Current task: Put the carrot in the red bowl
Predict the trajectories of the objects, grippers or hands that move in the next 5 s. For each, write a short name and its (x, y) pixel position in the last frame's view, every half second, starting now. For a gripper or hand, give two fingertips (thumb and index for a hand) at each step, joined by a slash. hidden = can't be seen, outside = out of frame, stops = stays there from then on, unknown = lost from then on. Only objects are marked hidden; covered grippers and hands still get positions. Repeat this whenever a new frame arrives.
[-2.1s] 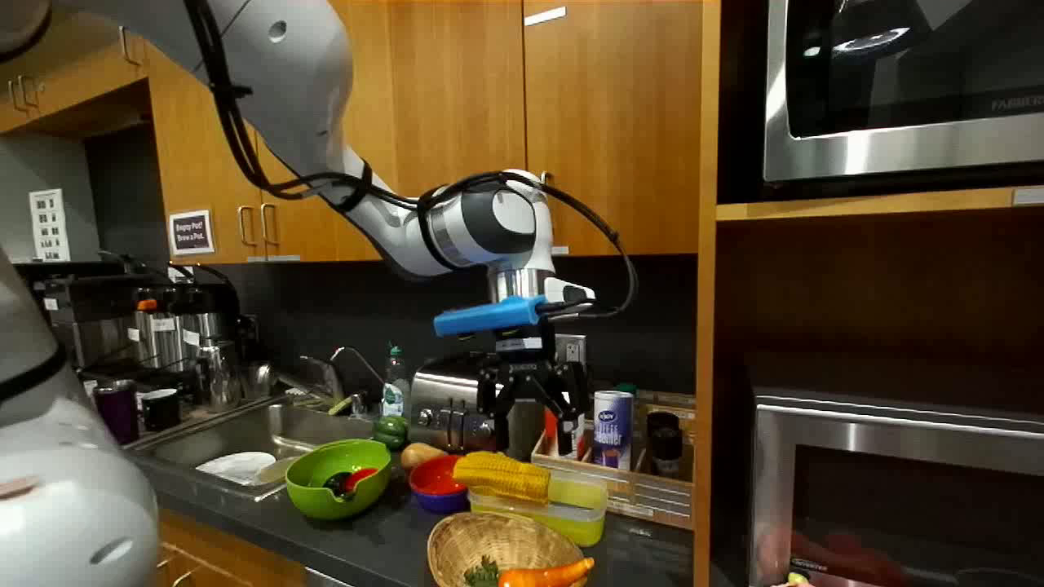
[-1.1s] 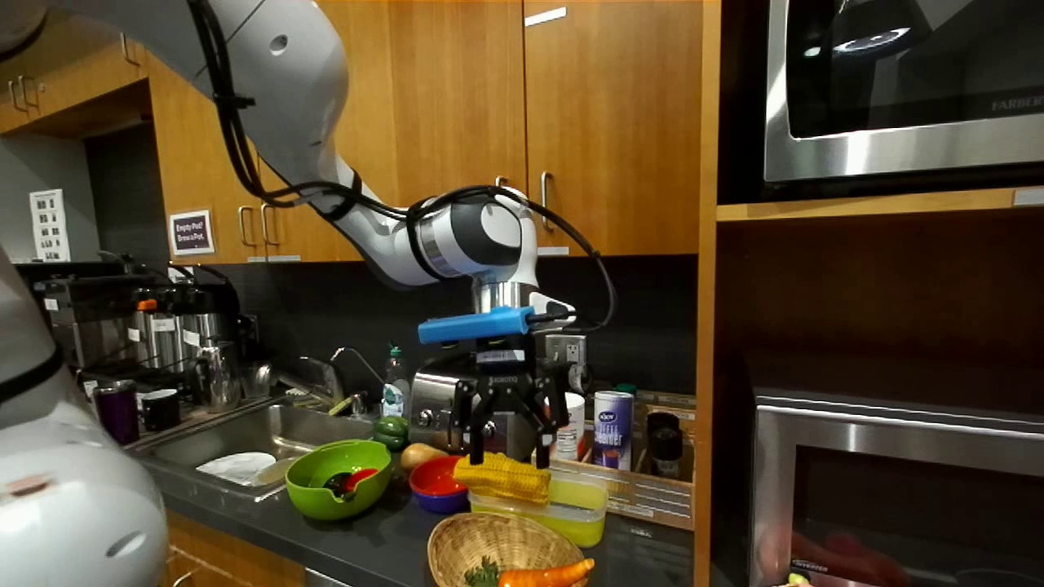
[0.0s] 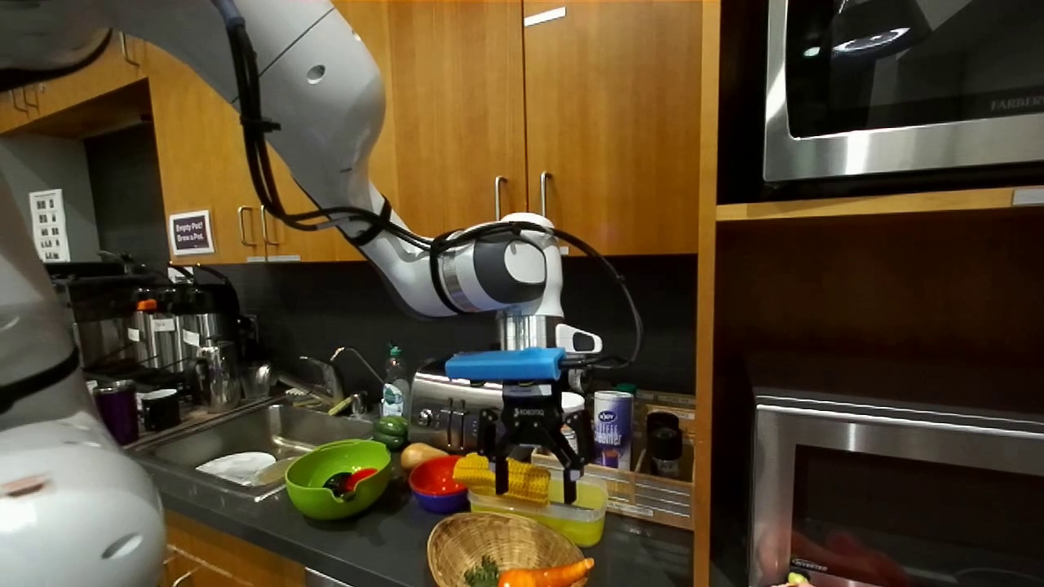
gripper: (570, 501)/(506, 493) (573, 500)/(512, 493) (571, 508)/(511, 499) (566, 493)/(509, 485) (517, 423)/(474, 412) (495, 403)/(460, 385) (496, 406)/(462, 387) (514, 458)/(482, 431) (514, 503)/(486, 467) (529, 527)/(504, 484) (533, 541)/(513, 493)

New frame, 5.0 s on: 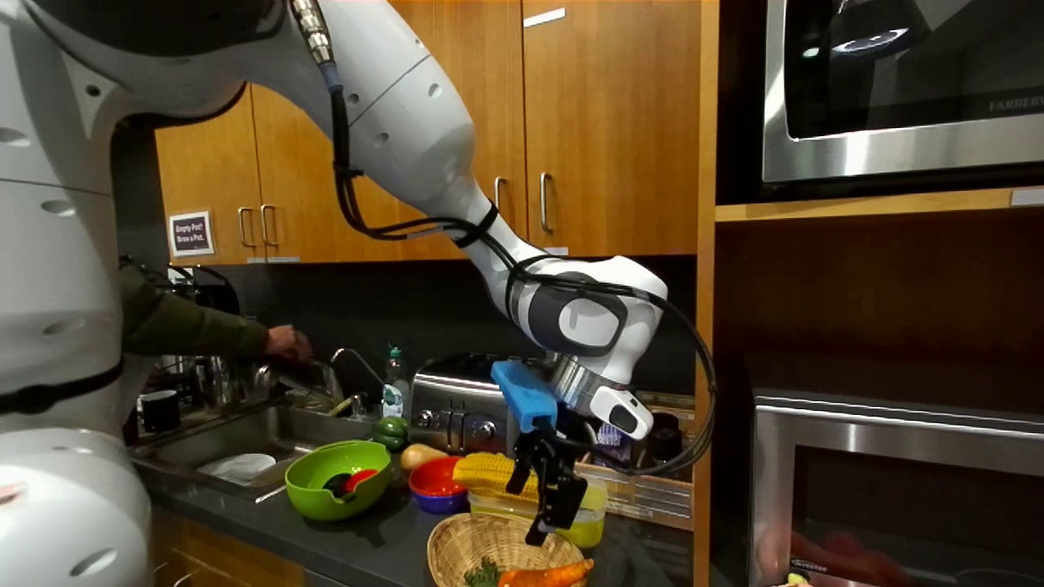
clear plastic container: (129, 388) (146, 388) (153, 390) (150, 390) (150, 390) (151, 391) (156, 397) hidden hidden hidden hidden
human hand on the right: (300, 351)/(308, 359) (300, 352)/(307, 362) (302, 350)/(309, 360) (305, 349)/(312, 360) (307, 347)/(313, 358) (307, 346)/(313, 357) (270, 341)/(279, 353) (274, 347)/(285, 360) (280, 379)/(290, 392) (261, 406)/(266, 420) (272, 404)/(277, 419)
gripper: (533, 541)/(513, 493) (535, 551)/(518, 502) (545, 566)/(530, 513) (554, 580)/(540, 524) (561, 583)/(546, 529) (555, 575)/(547, 546) (553, 571)/(547, 551) (568, 579)/(554, 532) (586, 585)/(569, 532) outside/(570, 544) (574, 581)/(570, 565)

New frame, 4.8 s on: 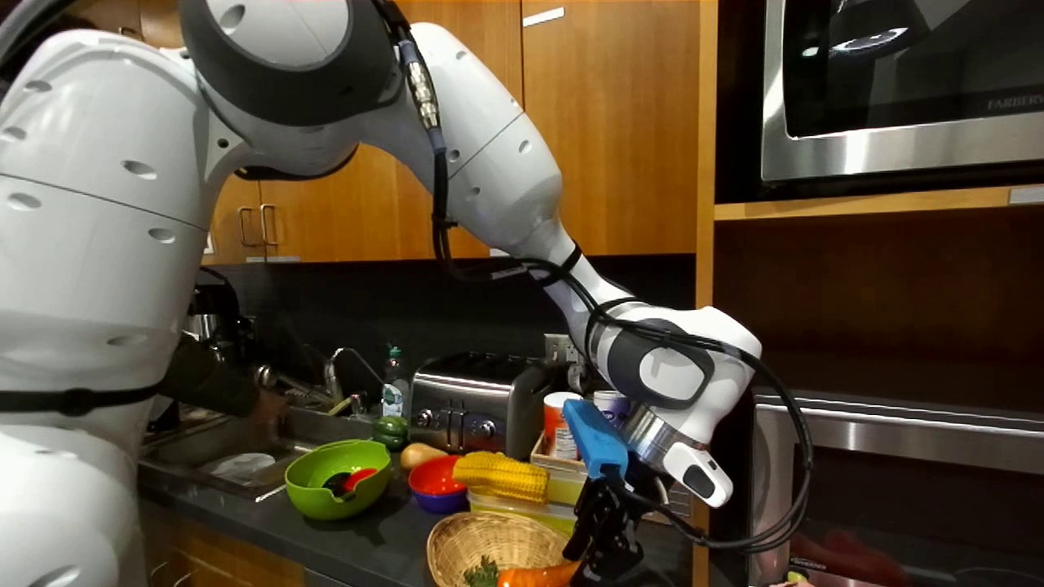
orange toy carrot: (533, 577) (531, 578) (530, 579) (530, 579) (530, 579) (530, 579) (527, 580) (527, 582) (527, 577) (527, 557) (530, 533)
clear plastic container: hidden hidden (206, 384) (223, 375) (227, 368) (241, 388) (253, 404) stops
human hand on the right: (279, 403)/(284, 417) (261, 407)/(268, 421) (250, 409)/(258, 423) (250, 408)/(259, 420) (247, 401)/(259, 412) (249, 396)/(263, 412) (253, 409)/(263, 429) (256, 394)/(267, 411) (258, 396)/(267, 411) stops
human hand on the left: outside outside outside (207, 365)/(225, 351) (207, 361)/(227, 345) (218, 375)/(235, 363) (228, 390)/(245, 382) stops
gripper: (577, 585)/(570, 558) (573, 578)/(570, 567) (576, 585)/(568, 557) outside/(568, 540) outside/(568, 541) outside/(570, 551) (575, 579)/(572, 569) (576, 580)/(573, 570) (574, 575)/(572, 565) (577, 551)/(575, 541) (580, 524)/(577, 515)

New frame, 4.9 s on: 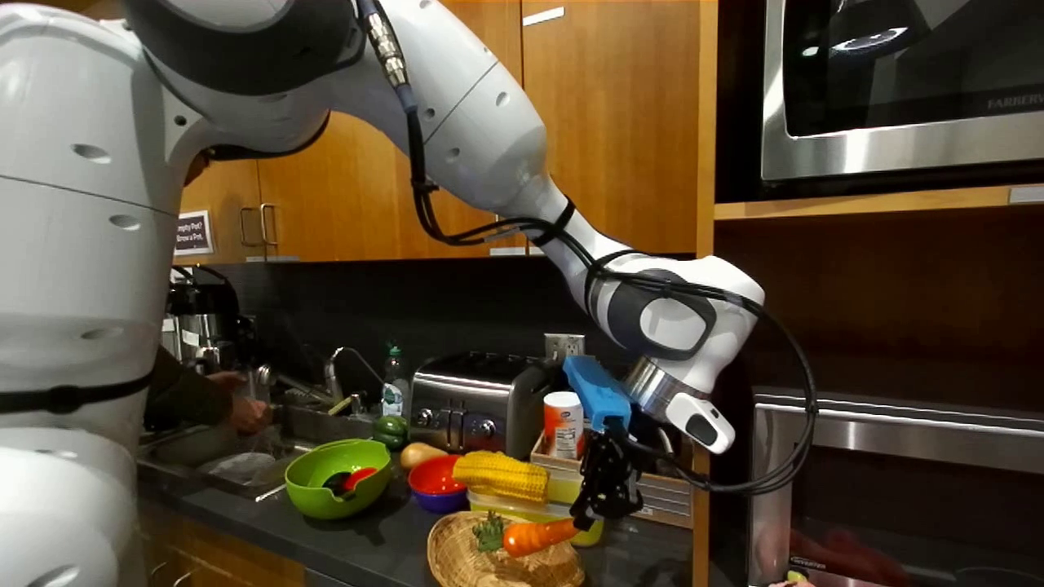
orange toy carrot: (530, 535) (529, 520) (510, 502) (491, 484) (473, 467) (462, 453) (450, 444) (437, 436) (424, 427) (412, 431) (405, 431)
human hand on the right: (261, 403)/(271, 416) (259, 401)/(268, 422) (259, 404)/(267, 425) (258, 407)/(266, 427) (256, 410)/(265, 430) (252, 414)/(260, 433) (263, 413)/(270, 433) (275, 411)/(282, 432) (287, 409)/(294, 430) (283, 421)/(288, 443) (278, 421)/(281, 447)
gripper: (580, 527)/(577, 518) (579, 509)/(576, 501) (565, 490)/(562, 482) (540, 471)/(536, 463) (519, 451)/(515, 444) (507, 429)/(502, 424) (503, 403)/(498, 399) (485, 392)/(480, 388) (468, 400)/(463, 396) (456, 406)/(451, 402) (452, 405)/(446, 401)

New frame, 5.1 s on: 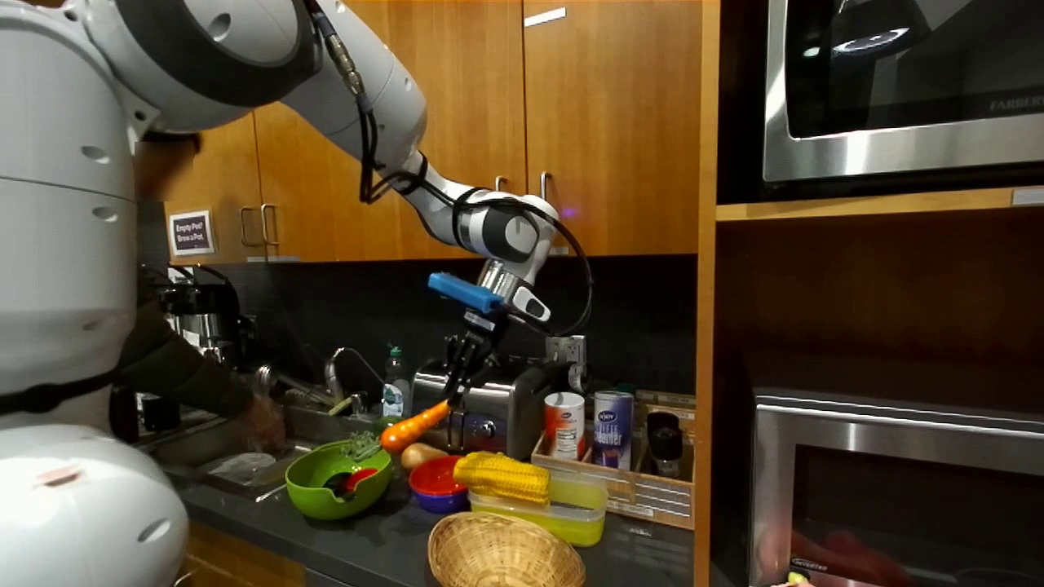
orange toy carrot: (405, 430) (392, 429) (415, 432) (441, 436) (467, 440) (461, 443) (457, 445) (453, 447) (444, 450) (441, 453) (438, 456)
clear plastic container: (251, 424) (242, 427) (231, 431) (219, 436) (207, 440) (207, 439) (207, 438) (207, 437) (210, 440) stops
human hand on the right: (277, 421)/(281, 447) (268, 422)/(268, 447) (269, 412)/(267, 437) (270, 402)/(266, 426) (271, 391)/(266, 416) (265, 394)/(265, 419) (262, 394)/(261, 419) stops
gripper: (451, 404)/(446, 401) (443, 402)/(438, 399) (451, 405)/(446, 401) (496, 402)/(492, 398) (501, 412)/(496, 408) (494, 419)/(489, 416) (489, 418)/(484, 414) (486, 417)/(481, 414) (479, 420)/(474, 417) (475, 421)/(470, 418) (472, 427)/(467, 424)

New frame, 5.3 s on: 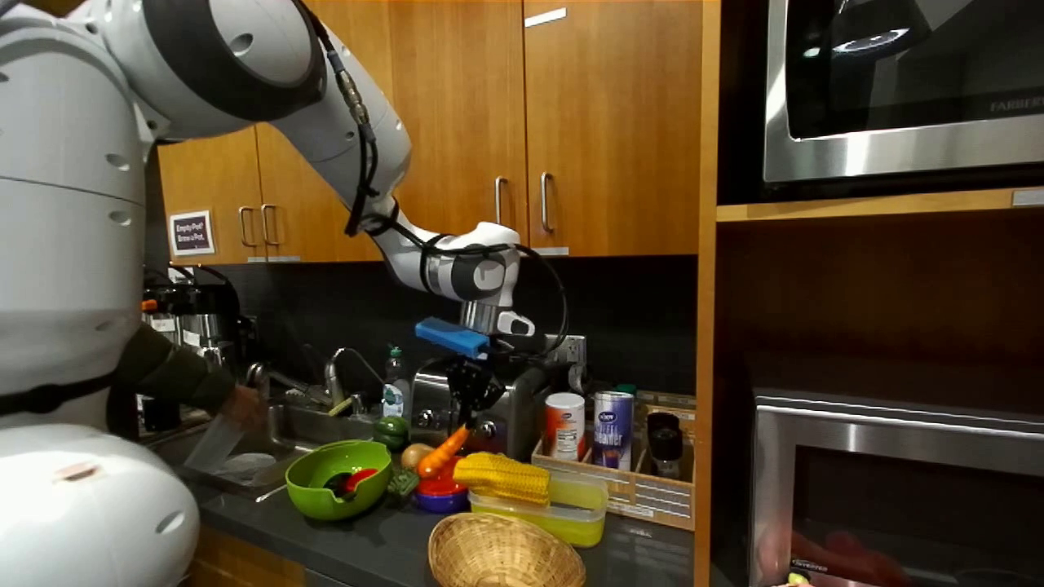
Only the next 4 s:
clear plastic container: (217, 442) (213, 418) (210, 394) (232, 420) (244, 430) (226, 436) (220, 436) (224, 418) (225, 370)
human hand on the right: (259, 400)/(256, 427) (249, 373)/(250, 396) (238, 346)/(243, 364) (273, 392)/(286, 388) (291, 407)/(307, 399) (285, 414)/(298, 420) (281, 418)/(290, 431) (278, 414)/(286, 428) (270, 397)/(279, 411)
gripper: (470, 426)/(464, 423) (468, 416)/(463, 413) (471, 412)/(465, 409) (469, 413)/(464, 410) (468, 415)/(463, 411) (470, 417)/(457, 409) (479, 417)/(451, 400) (487, 431)/(459, 408) (441, 470)/(408, 442)

